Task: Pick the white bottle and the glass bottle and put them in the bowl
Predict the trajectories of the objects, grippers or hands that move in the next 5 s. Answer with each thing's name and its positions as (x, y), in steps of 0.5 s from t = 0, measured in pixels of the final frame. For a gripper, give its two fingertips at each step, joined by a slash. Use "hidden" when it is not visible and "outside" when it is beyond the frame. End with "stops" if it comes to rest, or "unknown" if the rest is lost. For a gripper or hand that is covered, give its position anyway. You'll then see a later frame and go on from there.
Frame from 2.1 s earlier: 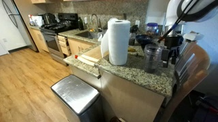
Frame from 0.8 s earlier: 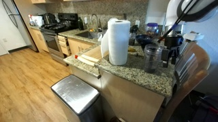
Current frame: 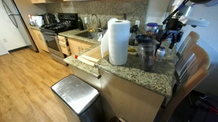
small white bottle: (160, 54) (160, 54) (160, 54) (160, 54) (160, 54) (160, 54) (160, 54) (161, 53) (163, 49) (163, 35) (164, 21)
gripper: (169, 48)/(158, 48) (170, 47)/(158, 46) (175, 47)/(162, 46) (176, 48)/(163, 47) (172, 47)/(159, 45) (168, 53)/(155, 52) (165, 54)/(153, 53) (163, 55)/(156, 54) (166, 50)/(159, 50) (179, 19)/(171, 17) (170, 16)/(163, 14)

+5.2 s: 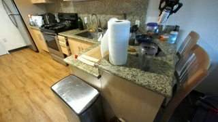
small white bottle: (164, 16) (160, 18) (156, 20) (153, 21) (152, 22) (151, 23) (150, 22) (147, 29) (148, 30) (148, 32) (148, 33)
gripper: (167, 18)/(160, 16) (161, 20)/(155, 18) (162, 20)/(155, 18) (155, 25)/(149, 23) (154, 31)/(148, 30) (159, 26)/(154, 24) (152, 24)/(148, 22) (149, 30)/(145, 27) (151, 32)/(146, 30) (151, 34)/(147, 33) (151, 36)/(147, 35)

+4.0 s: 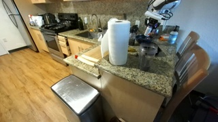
small white bottle: (148, 30) (148, 32) (148, 33) (144, 37) stops
light blue pump bottle: (173, 36) (173, 36) (173, 36) (173, 36) (173, 36) (173, 36) (173, 36) (173, 36) (173, 36) (179, 37) hidden
gripper: (151, 32)/(146, 30) (151, 34)/(147, 33) (151, 36)/(147, 35) (152, 36)/(145, 34) (152, 36)/(144, 33) (161, 32)/(151, 30) (163, 32)/(153, 31) (166, 32)/(157, 31) (174, 32)/(166, 30) (185, 32)/(178, 29) (184, 32)/(177, 29)

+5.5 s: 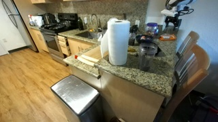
gripper: (174, 31)/(167, 28) (161, 31)/(153, 29) (152, 33)/(143, 31) (149, 33)/(139, 32) (145, 32)/(135, 32) (140, 28)/(132, 27) (138, 25)/(130, 22) (140, 27)/(130, 25) (139, 29)/(130, 27) (139, 30)/(130, 28) (138, 31)/(130, 29)

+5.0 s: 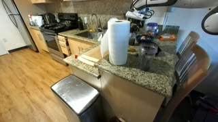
clear glass bottle: (132, 39) (132, 39) (132, 39) (132, 39) (132, 39) (132, 38) (133, 37) (136, 35) (141, 32) (145, 28) (148, 33)
gripper: (138, 31)/(130, 29) (138, 31)/(130, 28) (140, 30)/(133, 27) (139, 31)/(131, 27) (137, 32)/(130, 28) (136, 32)/(130, 29) (136, 31)/(132, 29) (140, 28)/(135, 26) (142, 25)/(138, 23) (149, 21)/(144, 18) (152, 26)/(148, 24)

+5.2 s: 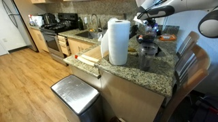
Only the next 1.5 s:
gripper: (153, 27)/(149, 25) (154, 28)/(147, 26) (157, 7)/(147, 5) outside

